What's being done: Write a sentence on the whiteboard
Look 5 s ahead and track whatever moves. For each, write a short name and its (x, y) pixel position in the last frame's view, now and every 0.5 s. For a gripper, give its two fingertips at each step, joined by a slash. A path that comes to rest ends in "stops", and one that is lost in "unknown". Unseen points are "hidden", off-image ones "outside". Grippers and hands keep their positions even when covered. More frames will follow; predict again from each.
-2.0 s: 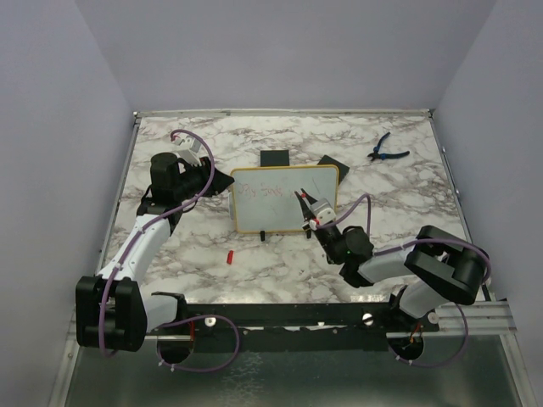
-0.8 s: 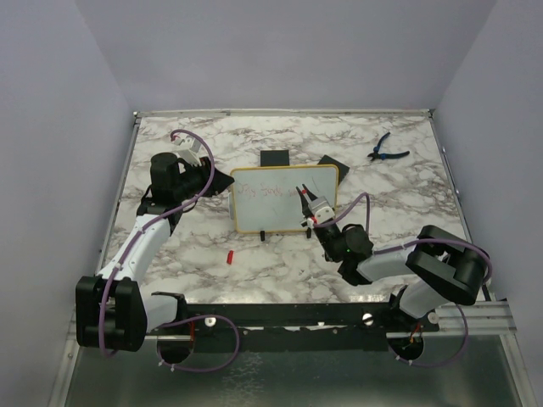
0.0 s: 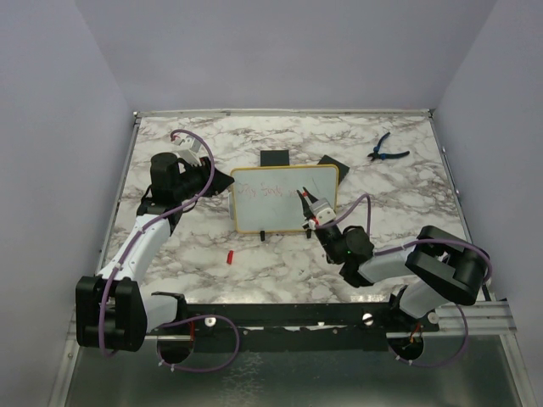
red marker: (304, 194) (304, 194) (311, 195) (322, 195) (326, 193) (329, 190) (325, 189) (321, 190) stops
robot's right gripper: (301, 187)/(302, 186) (302, 188)/(304, 187) (304, 189)/(305, 188) (315, 186)/(317, 185) (317, 187)/(319, 186) (328, 178)/(330, 177) (319, 182)/(320, 181) (314, 183)/(316, 183) stops

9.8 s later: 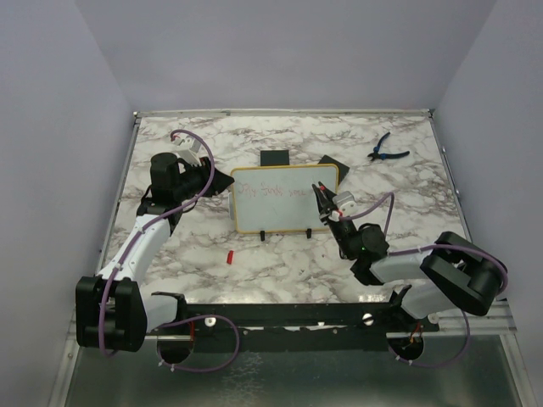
red marker: (321, 188) (321, 191) (325, 190) (332, 188) (328, 190) stops

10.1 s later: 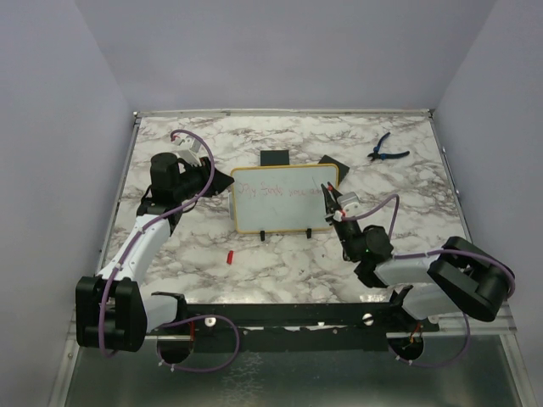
red marker: (329, 188) (331, 192) (331, 192) (332, 191) (333, 189) (336, 190) (340, 192) (338, 195) (338, 193) stops
robot's right gripper: (325, 182)/(326, 181) (327, 185)/(328, 184) (327, 185)/(328, 185) (329, 184)/(330, 184) (329, 181)/(330, 181) (334, 181)/(336, 180) (335, 188)/(336, 187) (333, 188)/(334, 188) (335, 185)/(336, 185) stops

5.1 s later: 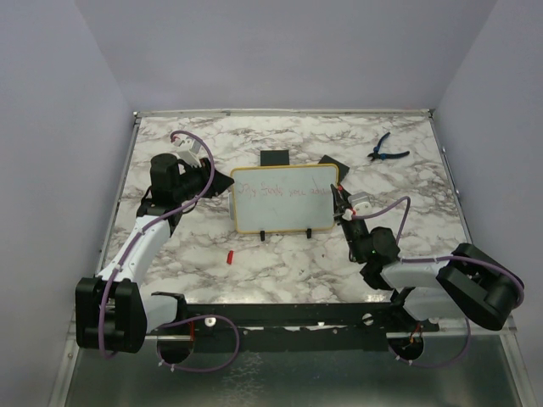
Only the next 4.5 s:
red marker: (339, 190) (340, 190) (342, 190) (352, 192) (372, 192) (386, 195) (391, 197) (395, 198) (398, 199) (399, 200)
robot's left gripper: (230, 179)/(233, 179) (231, 179)/(233, 179) (229, 179)/(235, 179) (214, 175)/(237, 176) (193, 194)/(218, 190) (208, 244)/(229, 238) (228, 263)/(241, 261) (227, 257)/(238, 255) (227, 258)/(236, 257) (227, 259)/(233, 259)
robot's right gripper: (335, 182)/(336, 182) (334, 183)/(336, 182) (335, 183)/(337, 182) (342, 187)/(344, 186) (361, 184)/(362, 183) (377, 185)/(378, 184) (382, 186)/(384, 185) (385, 187)/(386, 186) (387, 187)/(388, 186) (389, 187)/(391, 187)

